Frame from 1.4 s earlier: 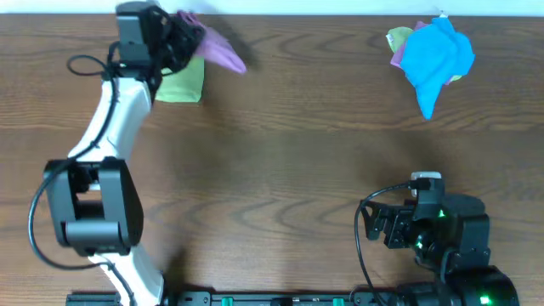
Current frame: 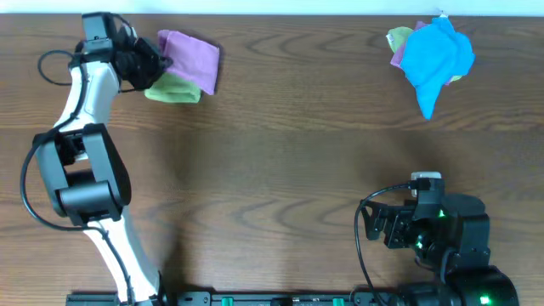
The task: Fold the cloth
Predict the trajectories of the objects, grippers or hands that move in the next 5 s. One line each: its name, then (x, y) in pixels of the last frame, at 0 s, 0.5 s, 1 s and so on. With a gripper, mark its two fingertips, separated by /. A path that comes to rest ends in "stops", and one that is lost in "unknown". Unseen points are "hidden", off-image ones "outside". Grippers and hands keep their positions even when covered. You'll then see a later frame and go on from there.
folded purple cloth: (190, 59) (181, 71) (176, 72) stops
robot's left gripper: (171, 63)/(172, 63) (160, 81)/(160, 80) (143, 90)/(160, 75) (136, 91)/(162, 71) (118, 70)/(150, 50) (111, 69)/(147, 49) (134, 100)/(173, 88) (121, 143)/(163, 134) (128, 186)/(170, 181) (136, 201)/(178, 200) (151, 206)/(191, 211)

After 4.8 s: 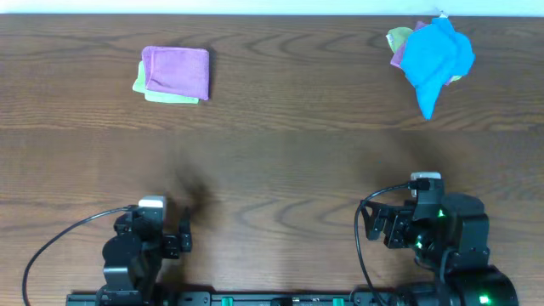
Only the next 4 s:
robot's right gripper: (362, 203)/(402, 203) (362, 203)/(402, 203) (362, 203)/(402, 203) (362, 202)/(403, 203) (370, 212)/(413, 205) (370, 216)/(412, 209) (374, 214)/(418, 210) stops

